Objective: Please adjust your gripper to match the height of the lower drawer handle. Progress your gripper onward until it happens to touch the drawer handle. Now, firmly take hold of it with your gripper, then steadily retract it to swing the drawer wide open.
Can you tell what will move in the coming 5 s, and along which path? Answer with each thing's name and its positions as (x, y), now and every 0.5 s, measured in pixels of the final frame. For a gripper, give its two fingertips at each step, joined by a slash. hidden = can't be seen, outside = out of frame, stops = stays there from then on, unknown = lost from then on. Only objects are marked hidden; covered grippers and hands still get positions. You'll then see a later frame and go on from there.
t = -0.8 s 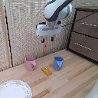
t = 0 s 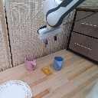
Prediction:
gripper: (55, 40)/(47, 43) (58, 39)/(51, 44) (63, 38)/(56, 44) (67, 39)/(61, 46) (73, 39)/(68, 46) (78, 40)/(74, 47) (81, 43)/(77, 50) (86, 42)/(83, 49) (87, 44)/(84, 51) (85, 45)/(82, 51) (85, 46)/(84, 48)

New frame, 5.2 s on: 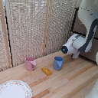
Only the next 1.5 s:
brown fabric drawer: (90, 45) (86, 47) (84, 48) (82, 49)
gripper: (83, 47)/(83, 48) (77, 49)/(76, 50) (72, 50)/(72, 51) (71, 49)/(70, 51)

